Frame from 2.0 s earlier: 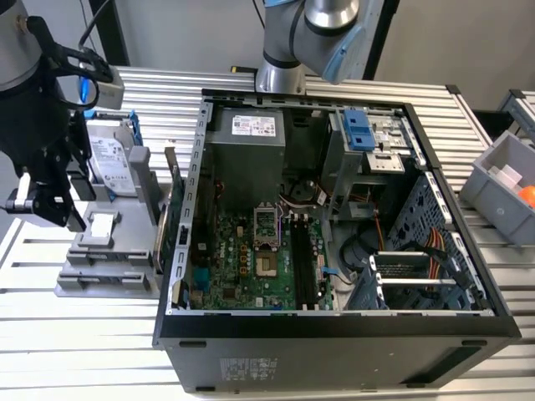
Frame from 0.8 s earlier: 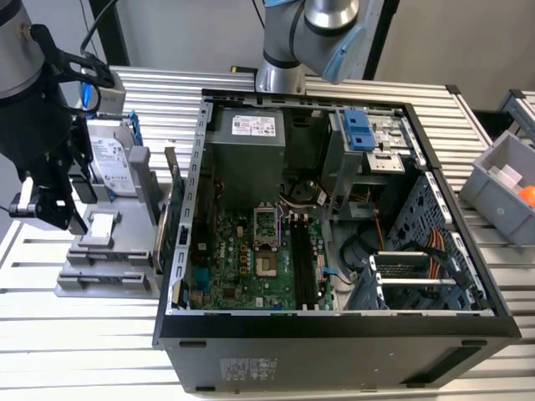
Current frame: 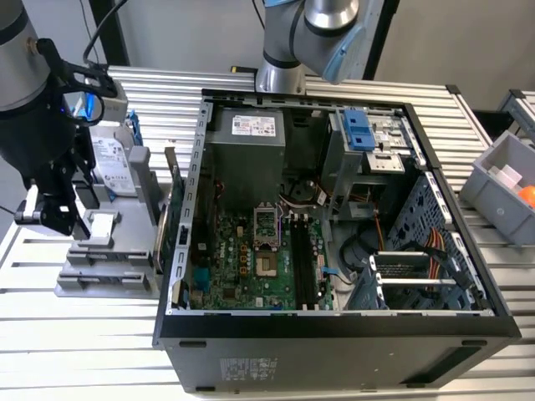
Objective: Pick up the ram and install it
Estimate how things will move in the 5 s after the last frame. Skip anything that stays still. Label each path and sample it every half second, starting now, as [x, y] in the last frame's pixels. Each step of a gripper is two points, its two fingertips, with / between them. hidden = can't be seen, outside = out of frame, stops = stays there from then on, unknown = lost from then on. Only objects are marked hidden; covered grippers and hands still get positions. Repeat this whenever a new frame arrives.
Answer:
gripper: [11, 245]/[28, 309] [13, 247]/[30, 312] [15, 250]/[32, 314] [16, 252]/[34, 316] [18, 254]/[35, 317] [19, 256]/[37, 319] [21, 258]/[38, 320] [22, 260]/[39, 322] [24, 262]/[41, 324] [26, 266]/[43, 328] [28, 271]/[45, 333]

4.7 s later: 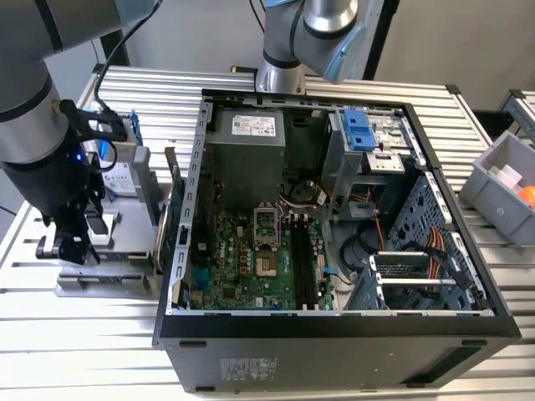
gripper: [27, 268]/[44, 330] [29, 273]/[46, 335] [31, 277]/[48, 338] [33, 280]/[50, 341] [35, 282]/[52, 343] [37, 284]/[54, 344] [39, 287]/[56, 346] [40, 289]/[57, 348] [42, 291]/[59, 349] stops

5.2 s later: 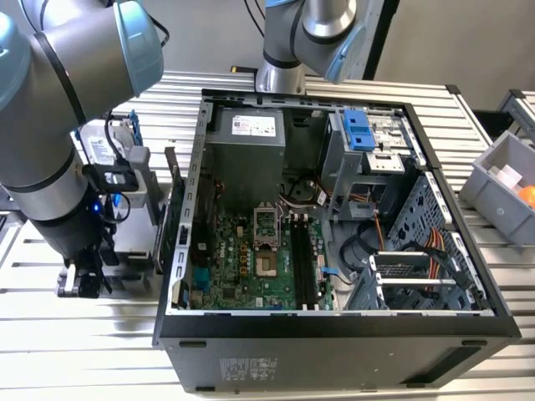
gripper: [44, 294]/[61, 352] [44, 294]/[61, 352] [44, 294]/[61, 352] [55, 325]/[55, 325] stops

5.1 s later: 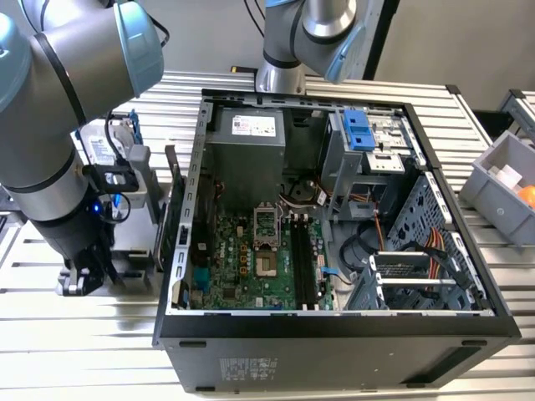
RAM stick: [104, 277] [103, 276] [103, 275] [102, 274] [101, 273] [101, 272] [100, 271] [100, 269] [99, 268] stops
gripper: [56, 325]/[56, 325] [55, 324]/[55, 324] [54, 323]/[54, 323] [53, 323]/[53, 323] [53, 322]/[53, 322] [52, 321]/[52, 321] [51, 320]/[51, 320] [50, 319]/[50, 319] [50, 319]/[50, 319] stops

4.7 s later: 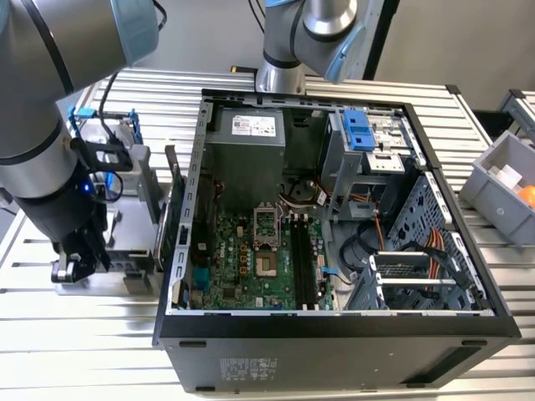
RAM stick: [98, 266] [96, 263] [95, 261] [94, 258] [93, 256] [92, 255] [91, 252] [89, 249] [88, 246] [86, 243] [85, 241]
gripper: [48, 317]/[48, 317] [47, 315]/[47, 315] [45, 313]/[45, 313] [43, 311]/[43, 311] [42, 310]/[42, 310] [41, 309]/[41, 309] [39, 307]/[39, 307] [37, 305]/[37, 305] [35, 303]/[35, 303] [34, 301]/[34, 301] [32, 299]/[32, 299]

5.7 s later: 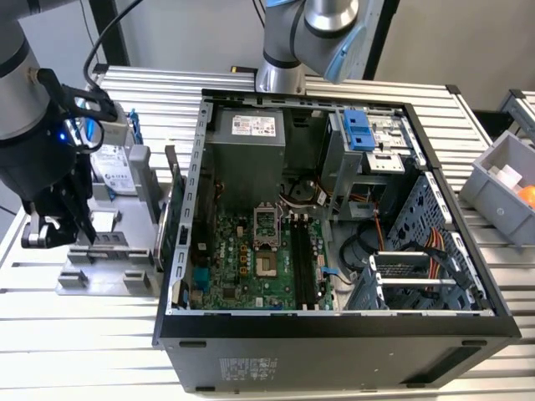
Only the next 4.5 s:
RAM stick: [84, 238] [82, 236] [81, 233] [79, 230] [78, 227] [76, 225] [75, 222] [74, 220] [72, 217] [71, 216]
gripper: [30, 297]/[30, 297] [29, 295]/[29, 295] [27, 293]/[27, 293] [25, 291]/[25, 291] [24, 289]/[24, 289] [22, 288]/[22, 288] [21, 286]/[21, 286] [19, 284]/[19, 284] [17, 282]/[17, 282] [16, 281]/[16, 281]

